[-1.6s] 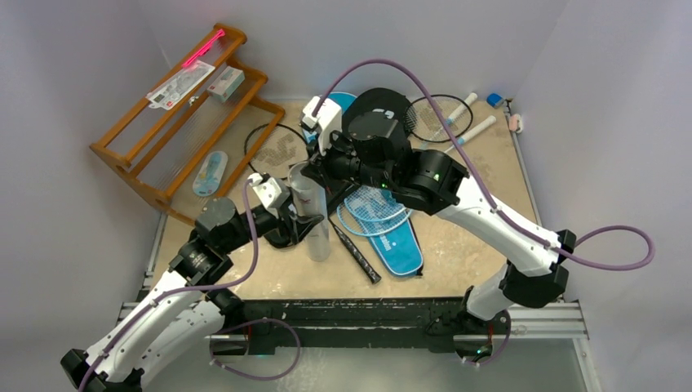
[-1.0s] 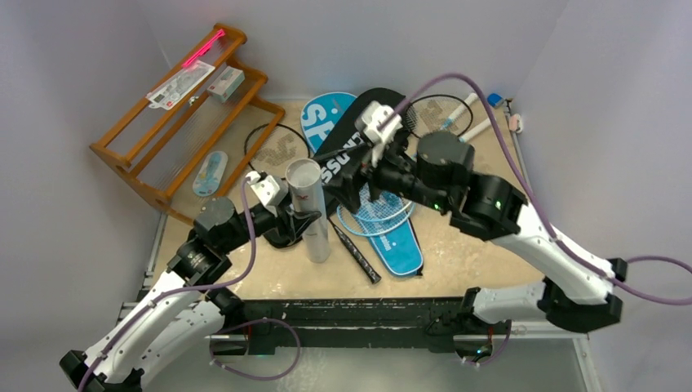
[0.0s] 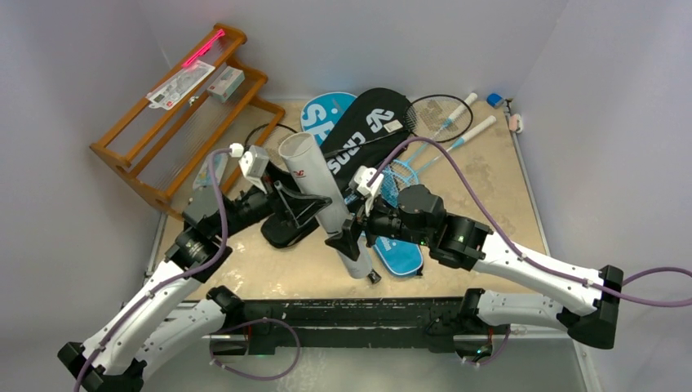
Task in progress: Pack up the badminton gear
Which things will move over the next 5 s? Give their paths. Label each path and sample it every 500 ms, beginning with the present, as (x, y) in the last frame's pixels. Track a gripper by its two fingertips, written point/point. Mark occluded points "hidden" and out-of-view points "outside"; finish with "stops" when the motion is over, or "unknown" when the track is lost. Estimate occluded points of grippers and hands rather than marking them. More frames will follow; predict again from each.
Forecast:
white shuttlecock tube: (327, 206) (375, 197) (423, 188) (476, 186) (465, 211) (468, 213) stops
robot's left gripper: (320, 182)/(330, 197) (327, 173)/(339, 193) (303, 177)/(324, 195) (305, 190)/(326, 209) (307, 198)/(329, 218) (289, 204)/(316, 209) (297, 219)/(321, 216) (294, 226)/(317, 220) (283, 229)/(304, 221) (279, 224)/(300, 218) (277, 212)/(295, 205)
robot's right gripper: (326, 239)/(342, 209) (337, 221)/(355, 204) (400, 188)/(424, 183) (466, 189)/(490, 192) (456, 215)/(480, 217) (449, 187)/(479, 194) (378, 181)/(395, 181) (350, 220)/(361, 216) (337, 226)/(346, 221) (335, 237)/(341, 233) (330, 250)/(336, 246)

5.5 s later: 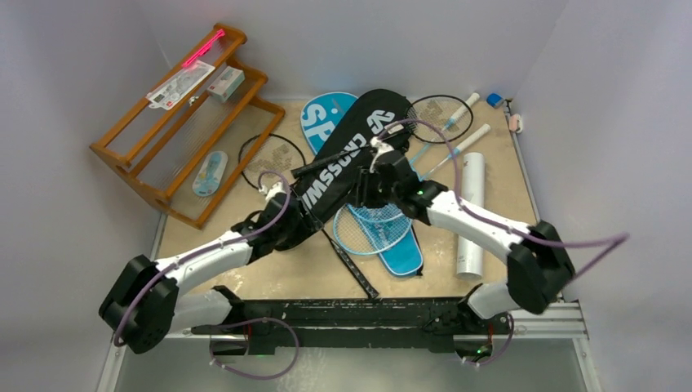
black badminton racket: (309, 211) (309, 211) (307, 208) (293, 206) (274, 202) (270, 194) stops
black badminton racket: (385, 139) (385, 139) (389, 137) (394, 137) (396, 142) (396, 141) (395, 141) (391, 146) (383, 179) (387, 203) (389, 205)
robot's left gripper: (308, 232)/(321, 224) (312, 232)/(321, 223) (322, 225)/(323, 225) (289, 215)/(290, 215) (272, 212)/(273, 212) (266, 203)/(267, 204) (258, 207)/(268, 210) (264, 195)/(278, 199) (272, 186)/(284, 190) (295, 195)/(306, 200) (311, 191)/(322, 195)
robot's right gripper: (346, 201)/(356, 200) (358, 196)/(368, 197) (361, 194)/(370, 194) (353, 188)/(364, 189) (360, 158)/(375, 169) (369, 138)/(379, 149) (369, 145)/(376, 153) (379, 150)/(379, 150) (383, 164)/(383, 164) (374, 211)/(387, 216) (387, 196)/(393, 199)

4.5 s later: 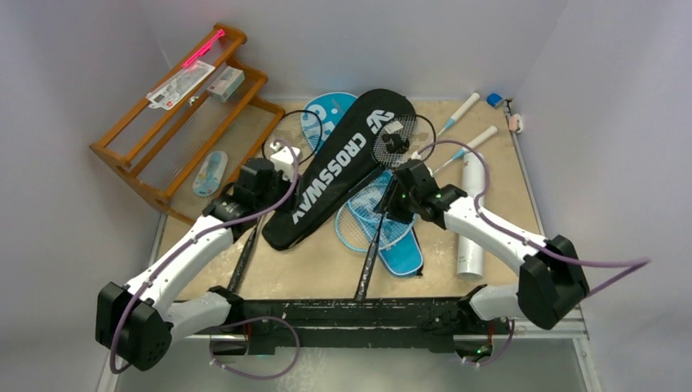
black badminton racket: (387, 203) (388, 205) (390, 208) (391, 209) (391, 208) (394, 205) (399, 201) (404, 198) (404, 198) (403, 208) (399, 223)
robot's left gripper: (293, 194)/(303, 199) (310, 192)/(321, 196) (316, 187)/(328, 192) (322, 189)/(333, 194) (323, 187)/(333, 193) (328, 184)/(338, 191) (340, 175)/(350, 183) (345, 175)/(354, 182) (354, 178)/(356, 179) (346, 164)/(347, 165) (348, 152)/(349, 152)
robot's right gripper: (375, 210)/(386, 215) (387, 196)/(393, 199) (385, 196)/(391, 199) (394, 195)/(401, 197) (395, 198)/(398, 199) (400, 194)/(400, 194) (407, 192)/(407, 192) (407, 192)/(407, 192) (407, 192)/(407, 192) (408, 199)/(408, 199) (407, 208)/(407, 208)

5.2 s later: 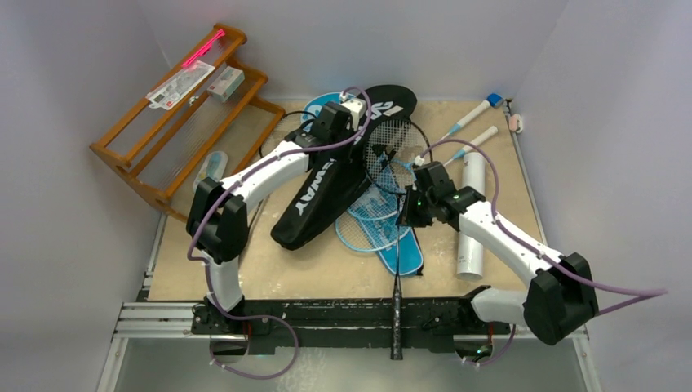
black badminton racket: (398, 231) (399, 244) (400, 258) stops
robot's left gripper: (349, 152)/(350, 152) (347, 149)/(348, 150) (339, 169)/(349, 174) (336, 174)/(351, 184) (348, 179)/(350, 180) (348, 166)/(349, 166) (356, 168)/(357, 168) (357, 185)/(358, 185) (355, 188)/(357, 189) (355, 182)/(356, 182) (356, 172)/(357, 172)
robot's right gripper: (398, 223)/(398, 223) (393, 244)/(393, 244) (400, 248)/(400, 248) stops

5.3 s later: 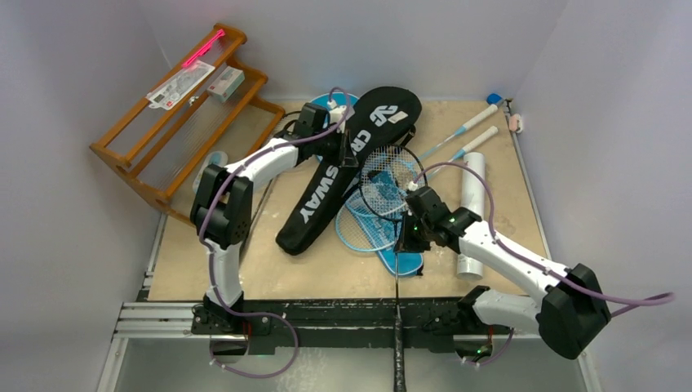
black Crossway racket bag: (346, 167) (344, 167) (346, 178) (340, 192) (333, 194) stops
black badminton racket: (397, 262) (396, 275) (390, 261) (372, 227) (363, 205) (359, 202) (358, 203) (358, 203) (358, 202) (358, 202) (352, 195)
robot's left gripper: (357, 164)/(358, 164) (358, 163)/(359, 163) (363, 184)/(363, 184) (357, 185)/(357, 185) (347, 212)/(347, 212) (334, 214)/(345, 217) (310, 223)/(328, 230) (307, 227)/(323, 235) (316, 227)/(317, 228) (319, 220)/(320, 220) (332, 222)/(332, 222)
robot's right gripper: (396, 249)/(396, 249) (395, 259)/(395, 259) (389, 249)/(389, 249) (369, 211)/(369, 211) (365, 189)/(365, 189) (359, 181)/(362, 182) (364, 193)/(368, 194) (370, 205)/(374, 205) (363, 236)/(375, 236) (346, 260)/(359, 260) (344, 252)/(348, 253)

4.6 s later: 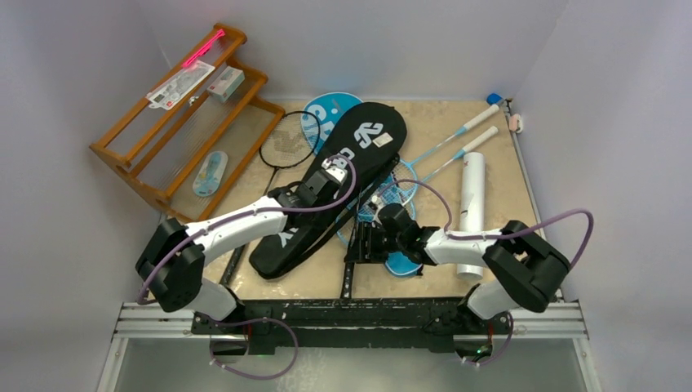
black Crossway racket bag: (331, 188) (330, 193) (330, 190) (330, 189) (329, 189) (331, 189) (336, 188) (341, 192) (347, 193) (351, 192) (350, 200)
black badminton racket: (264, 197) (264, 197) (264, 197) (264, 197) (264, 197) (260, 196) (252, 195) (252, 195) (250, 194) (246, 185) (248, 188)
black badminton racket: (358, 201) (349, 193) (345, 187) (345, 185) (345, 185) (345, 185) (344, 185) hidden hidden hidden hidden
robot's left gripper: (321, 219)/(322, 219) (334, 220)/(334, 221) (348, 216)/(350, 217) (318, 225)/(336, 231) (315, 234)/(333, 239) (320, 233)/(321, 233) (344, 228)/(345, 228) (354, 238)/(355, 238) (364, 232)/(365, 232) (364, 230)/(365, 230) (348, 246)/(349, 246)
robot's right gripper: (345, 259)/(355, 260) (341, 249)/(345, 249) (337, 242)/(341, 242) (338, 238)/(342, 239) (338, 238)/(342, 238) (338, 238)/(343, 238) (338, 239)/(342, 239) (345, 246)/(349, 247) (345, 248)/(349, 249) (345, 240)/(354, 240) (359, 235)/(373, 237)

